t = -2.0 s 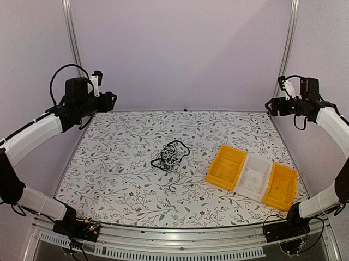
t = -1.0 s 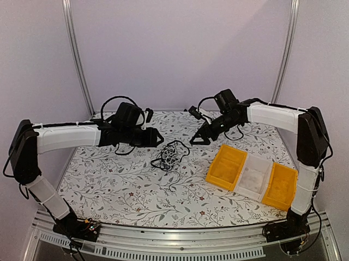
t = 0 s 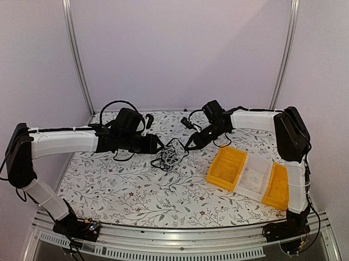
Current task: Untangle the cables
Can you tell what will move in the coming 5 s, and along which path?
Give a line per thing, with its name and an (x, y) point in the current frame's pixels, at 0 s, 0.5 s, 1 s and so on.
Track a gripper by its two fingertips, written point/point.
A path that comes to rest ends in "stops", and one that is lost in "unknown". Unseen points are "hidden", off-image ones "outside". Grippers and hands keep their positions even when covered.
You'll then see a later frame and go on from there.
thick black cable: (170, 154) (171, 152) (172, 148) (176, 95) (187, 116) (184, 115) (186, 111) (200, 85) (224, 74) (225, 104) (228, 139)
thin black cable: (171, 165) (171, 164) (172, 164) (179, 156) (183, 160) stops
thin looped black cable: (170, 157) (171, 158) (173, 159) (179, 153) (185, 162) (185, 163) (185, 163) (187, 164) stops
thin crumpled black cable: (168, 158) (169, 159) (170, 160) (176, 160) (176, 160) stops
robot's left gripper: (155, 147)/(164, 147) (170, 148)/(178, 148) (173, 154)/(176, 153) (170, 155)/(175, 155) (151, 144)/(161, 145) (169, 128)/(177, 132) (190, 142)/(193, 144) (188, 156)/(191, 158) (179, 159)/(185, 162) (172, 150)/(180, 153) (169, 149)/(177, 152)
robot's right gripper: (186, 149)/(186, 149) (184, 143)/(184, 143) (183, 130)/(183, 130) (193, 58)/(193, 58) (186, 87)/(186, 87) (185, 88)/(185, 88) (186, 81)/(186, 81) (208, 20)/(208, 20) (223, 23)/(223, 23) (238, 64)/(239, 64) (232, 108)/(232, 108)

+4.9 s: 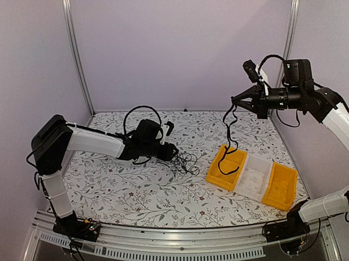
thick black cable: (230, 138) (225, 145) (226, 155) (227, 160) (228, 163) (227, 164) (228, 166) (228, 167) (227, 166) stops
robot's left gripper: (169, 149)/(177, 152) (168, 146)/(177, 149) (167, 147)/(175, 150) (161, 150)/(170, 153) (181, 126)/(187, 127) (209, 141)/(214, 143) (221, 150)/(223, 150) (225, 157)/(225, 157) (217, 152)/(220, 152) (190, 140)/(196, 141) (172, 149)/(178, 152)
robot's right gripper: (233, 101)/(233, 101) (233, 115)/(233, 115) (236, 132)/(236, 132) (230, 143)/(230, 143) (240, 156)/(240, 156) (237, 160)/(237, 160) (237, 162)/(237, 162) (232, 157)/(232, 157) (228, 163)/(228, 163) (228, 160)/(229, 159) (229, 143)/(233, 137)

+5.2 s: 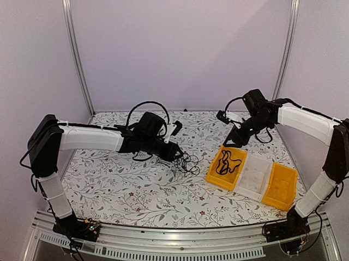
thin black cable: (181, 161) (181, 155) (180, 141) (177, 123) (170, 91) (158, 58) (155, 101) (165, 109) (185, 118) stops
thin looped black cable: (187, 165) (186, 163) (183, 161) (181, 167) (182, 169) stops
robot's left gripper: (176, 152)/(182, 155) (185, 149)/(185, 149) (177, 117)/(177, 117) (174, 99)/(174, 99) (158, 34)/(158, 34) outside (139, 44)/(140, 44) (161, 63)/(161, 63) (180, 75)/(180, 75) (184, 76)/(184, 76) (186, 78)/(187, 78)
robot's right gripper: (224, 145)/(228, 139) (219, 146)/(223, 140) (193, 130)/(195, 124) (181, 130)/(182, 125) (171, 141)/(172, 138) (170, 157)/(173, 155) (181, 131)/(183, 124) (191, 81)/(194, 73) (190, 75)/(192, 67) (189, 75)/(190, 70) (190, 75)/(190, 75)

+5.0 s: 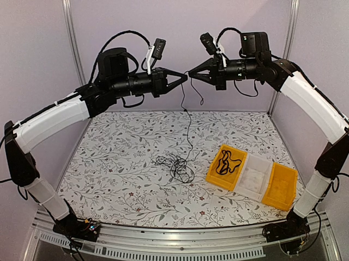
thin black cable: (188, 119) (203, 112) (233, 101) (232, 112) (246, 102) (246, 118) (242, 137) (231, 153) (228, 159) (228, 163) (229, 164)
robot's left gripper: (187, 78)/(187, 78) (170, 79)/(177, 83) (143, 87)/(152, 87) (143, 90)/(152, 90) (144, 92)/(153, 91) (146, 96)/(155, 95) (146, 100)/(155, 99) (144, 103)/(153, 102) (142, 103)/(151, 101) (138, 104)/(147, 103) (135, 107)/(144, 106)
robot's right gripper: (190, 75)/(190, 75) (205, 61)/(205, 61) (237, 45)/(237, 45) (248, 64)/(248, 64) (258, 51)/(258, 51) (261, 66)/(261, 66) (249, 95)/(249, 95) (231, 126)/(231, 126) (223, 155)/(223, 155) (221, 160)/(221, 160) (225, 162)/(225, 162)

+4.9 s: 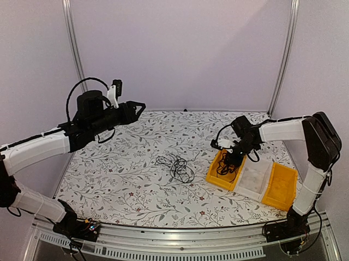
thin looped black cable: (182, 171) (182, 171) (182, 171) (182, 171) (184, 172) (184, 148) (185, 135) (185, 136) (187, 121) (196, 101) (218, 118)
robot's left gripper: (135, 107)/(144, 106) (138, 124)/(147, 123) (156, 154)/(162, 156) (162, 172)/(169, 172) (175, 170)/(177, 170) (174, 145)/(174, 145) (173, 127)/(173, 127) (173, 126)/(174, 126) (176, 122)/(178, 122) (156, 144)/(157, 144) (152, 130)/(156, 130)
robot's right gripper: (225, 162)/(225, 162) (228, 147)/(231, 141) (214, 143)/(215, 137) (195, 158)/(195, 152) (196, 159)/(196, 153) (193, 152)/(195, 144) (183, 119)/(186, 111) (185, 123)/(185, 123) (183, 111)/(183, 111) (205, 68)/(205, 68) (227, 92)/(227, 92)

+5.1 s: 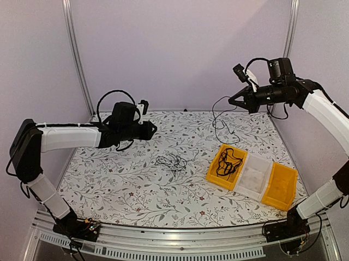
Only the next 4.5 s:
thin looped black cable: (224, 122) (228, 142) (229, 151) (228, 158) (226, 161) (226, 162) (227, 162) stops
robot's left gripper: (151, 128)/(156, 128) (149, 129)/(153, 130) (146, 134)/(151, 135) (142, 136)/(147, 136) (142, 136)/(147, 136) (142, 137)/(147, 137) (142, 139)/(148, 139) (144, 139)/(150, 139) (145, 137)/(151, 137) (141, 135)/(148, 135)
robot's right gripper: (230, 102)/(230, 101) (234, 122)/(235, 122) (237, 130)/(237, 130) (233, 149)/(233, 149) (231, 157)/(231, 156) (225, 160)/(225, 160) (227, 159)/(227, 157) (222, 137)/(224, 131) (204, 146)/(208, 143) (197, 153)/(202, 152)

